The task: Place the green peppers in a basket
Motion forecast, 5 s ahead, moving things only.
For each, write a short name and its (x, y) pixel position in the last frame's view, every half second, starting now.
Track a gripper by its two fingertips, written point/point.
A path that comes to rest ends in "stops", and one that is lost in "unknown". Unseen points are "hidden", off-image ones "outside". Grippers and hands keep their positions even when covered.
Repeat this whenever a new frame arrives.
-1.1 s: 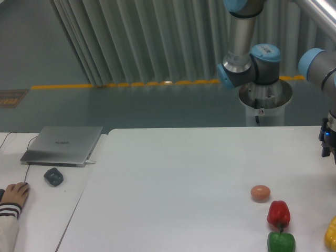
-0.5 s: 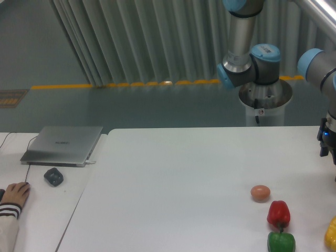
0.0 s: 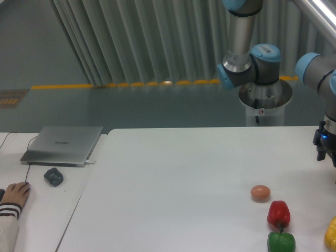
green bell pepper: (281, 243) (281, 243) (281, 243) (281, 243) (281, 243) (281, 243) (281, 243) (279, 242) (281, 235) (292, 209) (318, 179)
gripper: outside/(322, 159) (329, 191)/(303, 172) (318, 198)/(284, 187) (303, 218)/(268, 211) (296, 231)/(261, 223) (296, 238)/(262, 230) (297, 243)/(263, 234) (293, 243)/(265, 236) (291, 237)/(270, 233) (297, 208)/(279, 199) (326, 178)/(314, 166)

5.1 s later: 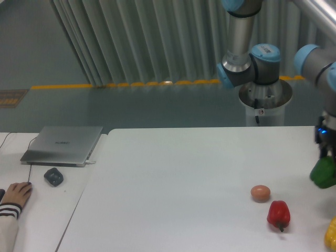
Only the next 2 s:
gripper: (333, 175)/(322, 162) outside outside outside outside

